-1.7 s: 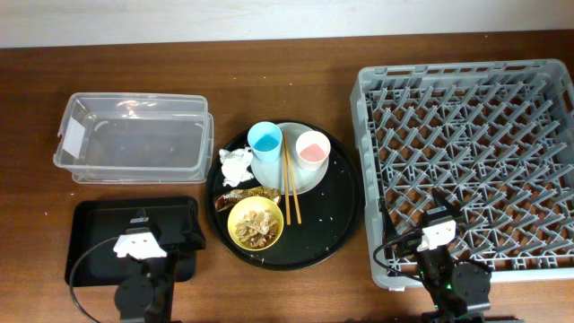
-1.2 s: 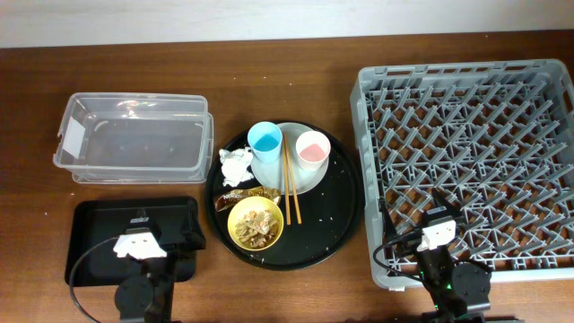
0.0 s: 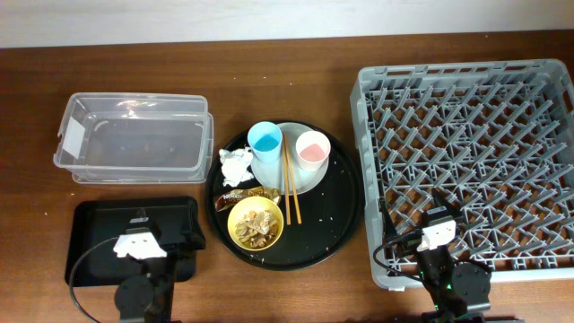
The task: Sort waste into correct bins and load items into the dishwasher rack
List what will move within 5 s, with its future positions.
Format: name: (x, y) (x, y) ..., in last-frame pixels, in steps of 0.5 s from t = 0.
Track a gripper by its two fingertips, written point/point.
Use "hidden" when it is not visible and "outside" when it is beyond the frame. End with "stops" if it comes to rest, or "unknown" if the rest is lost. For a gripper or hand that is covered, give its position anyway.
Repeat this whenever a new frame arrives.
robot's left gripper: (144, 208)/(189, 203) (144, 208)/(189, 203) (144, 208)/(189, 203) (144, 208)/(189, 203) (157, 209)/(204, 213) (178, 196)/(218, 196) (251, 216)/(271, 219) (279, 229)/(294, 233) (277, 226)/(288, 228) (280, 225)/(287, 227) (280, 227)/(281, 227)

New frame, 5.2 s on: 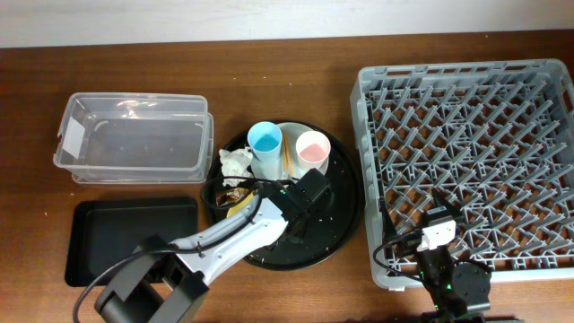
yellow bowl: (252, 221) hidden (143, 245) (136, 239) (126, 223) (122, 215) (123, 212) (126, 211) (133, 186) (230, 213) (268, 235)
food scraps and rice: hidden hidden (143, 251) (133, 245) (128, 249) (127, 251) (129, 251) (131, 251) (131, 251) hidden (129, 246)
robot's left gripper: (279, 228)/(280, 228) (273, 224)/(273, 224) (179, 217)/(179, 217) (144, 223)/(144, 223) (118, 213)/(118, 213) (122, 211)/(122, 211) (119, 208)/(119, 208) (118, 208)/(118, 208) (136, 180)/(136, 180) (249, 209)/(249, 209) (299, 247)/(299, 247)

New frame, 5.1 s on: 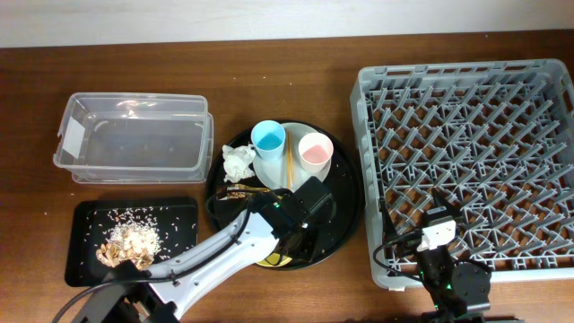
yellow bowl: (275, 240) (278, 240) (278, 240) (281, 233) stops
robot's left gripper: (296, 246)/(299, 247) (285, 232)/(285, 232) (244, 225)/(259, 227) (253, 228)/(254, 229) (253, 223)/(261, 224) (222, 168)/(245, 165) (219, 165)/(241, 162) (221, 169)/(243, 166) (226, 171)/(245, 168) (233, 158)/(233, 158) (223, 152)/(228, 151)

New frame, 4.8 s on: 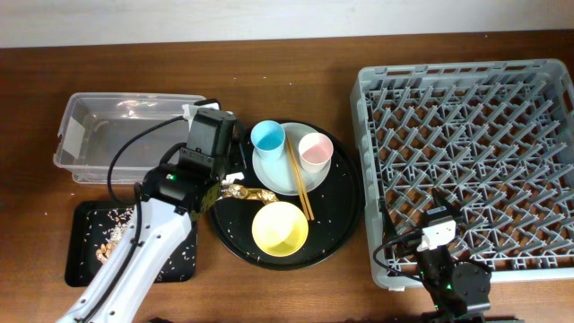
crumpled white napkin: (233, 165) hidden hidden hidden hidden (165, 142) (169, 144) stops
robot's left gripper: (221, 144)/(221, 144) (236, 169)/(239, 169) (219, 167)/(248, 162) (235, 174)/(235, 174) (195, 132)/(195, 132) (135, 136)/(162, 121) (149, 139)/(152, 138) (192, 173)/(212, 162) (235, 199)/(253, 184) (239, 203)/(254, 190) (236, 199)/(253, 180)

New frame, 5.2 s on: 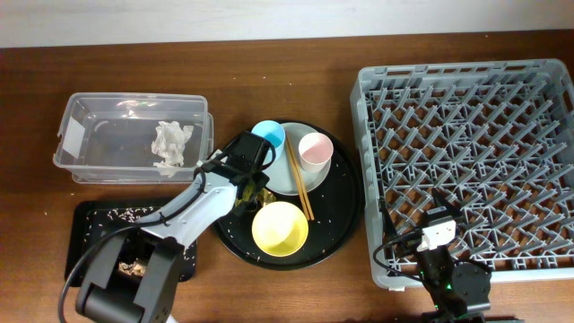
yellow bowl: (280, 229) (280, 230) (279, 231) (279, 231) (279, 231) (278, 232) (276, 234) (278, 236) (267, 217) (259, 208) (257, 208)
brown and gold wrapper: (245, 193) (242, 194) (188, 161) hidden (136, 135) stops
robot's left gripper: (238, 200)/(254, 180) (240, 198)/(245, 192) (197, 142)/(197, 142) (136, 137)/(148, 112) (222, 197)/(241, 193) (250, 231)/(265, 233) (254, 222)/(268, 223) (247, 223)/(261, 224) (244, 215)/(244, 215) (226, 206)/(240, 207) (265, 210)/(283, 213)

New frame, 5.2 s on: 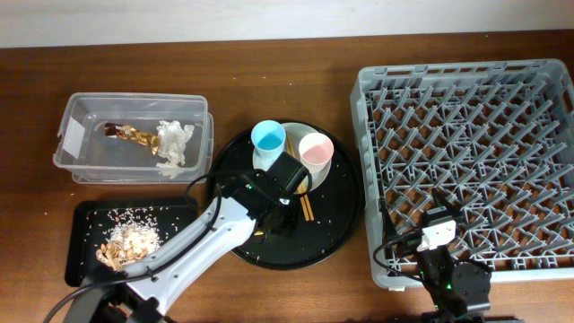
blue cup: (268, 140) (268, 140) (271, 142) (272, 113) (291, 129) (312, 153) (321, 156) (322, 148) (355, 133) (399, 135) (404, 146)
robot's left gripper: (275, 219)/(291, 223) (239, 127)/(259, 125) (254, 140)/(260, 139) (249, 110)/(249, 110) (287, 131)/(287, 131) (288, 136)/(288, 136) (300, 139)/(300, 139) (298, 147)/(298, 148) (265, 116)/(272, 117) (238, 131)/(249, 130) (235, 132)/(246, 130)
robot's right gripper: (384, 204)/(429, 191) (384, 204)/(429, 191) (386, 201)/(433, 187) (415, 186)/(472, 169) (346, 189)/(361, 135) (346, 195)/(336, 146) (329, 184)/(323, 146) (327, 175)/(324, 149) (363, 130)/(368, 119) (405, 146)/(425, 149) (392, 160)/(411, 160)

